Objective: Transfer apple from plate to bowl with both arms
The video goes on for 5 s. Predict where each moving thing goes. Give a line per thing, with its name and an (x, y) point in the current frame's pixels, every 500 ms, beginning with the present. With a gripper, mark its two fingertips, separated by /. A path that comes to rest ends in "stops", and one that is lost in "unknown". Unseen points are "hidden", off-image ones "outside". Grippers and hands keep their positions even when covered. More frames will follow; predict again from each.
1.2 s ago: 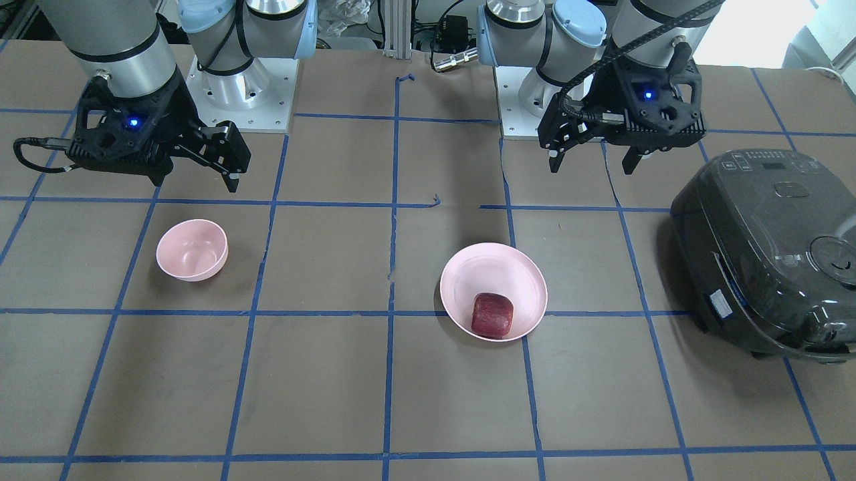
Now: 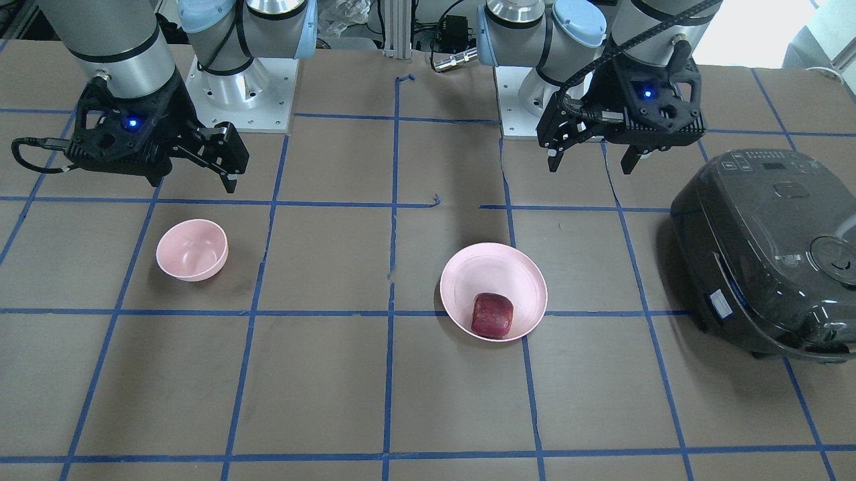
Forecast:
dark red apple: (492, 314) (492, 314) (492, 314) (492, 314) (492, 314) (492, 314) hidden hidden hidden hidden (506, 302)
small pink bowl: (191, 250) (191, 250) (191, 250) (191, 250) (191, 250) (191, 250) (191, 250) (191, 250) (192, 250) (217, 247) (248, 244)
robot's left gripper: (622, 169)/(555, 168) (619, 172)/(553, 171) (618, 173)/(552, 172) (619, 173)/(553, 172) (604, 223)/(540, 222) (546, 285)/(492, 281) (522, 303)/(472, 299) (518, 319)/(470, 315) (516, 321)/(473, 317) (517, 317)/(478, 313) (529, 307)/(489, 305)
robot's right gripper: (230, 188)/(163, 182) (230, 188)/(163, 182) (230, 189)/(163, 183) (229, 190)/(162, 184) (208, 197)/(140, 192) (161, 226)/(100, 226) (186, 242)/(134, 244) (192, 250)/(144, 254) (194, 249)/(166, 252) (179, 252)/(176, 252) (230, 247)/(227, 247)

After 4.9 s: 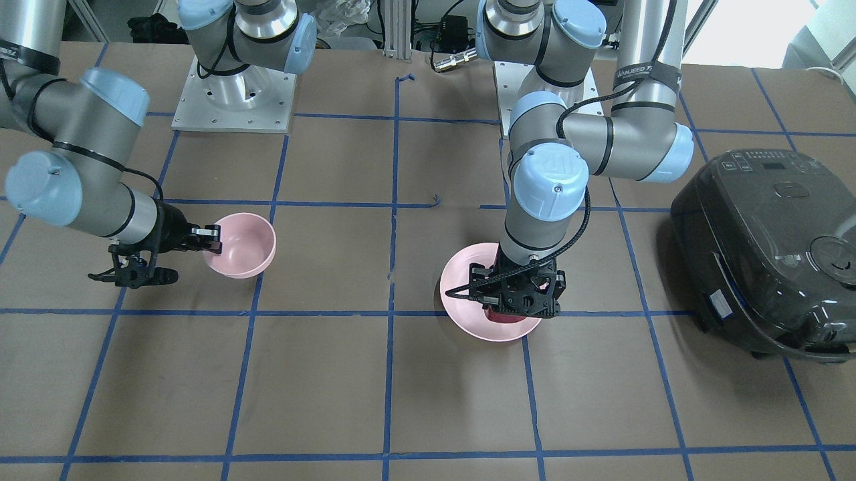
dark red apple: (504, 303) (524, 292) (491, 276) (443, 257) (395, 239) (363, 233) (350, 238) (342, 246) stops
small pink bowl: (239, 244) (322, 241) (338, 245) stops
robot's left gripper: (527, 309)/(488, 306) (548, 298)/(508, 296) (527, 284)/(485, 283) (482, 265)/(440, 265) (416, 242)/(375, 244) (377, 234)/(338, 236) (368, 243)/(331, 245) (363, 240)/(326, 243) (377, 235)/(326, 236) (451, 227)/(396, 227) (579, 217)/(517, 217)
robot's right gripper: (221, 247)/(218, 248) (305, 241)/(302, 241) (320, 247)/(317, 247) (326, 249)/(299, 247) (285, 248)/(235, 242) (227, 239)/(171, 229) (206, 217)/(145, 207) (224, 198)/(160, 190) (222, 180)/(155, 172) (238, 176)/(171, 169) (239, 176)/(171, 170)

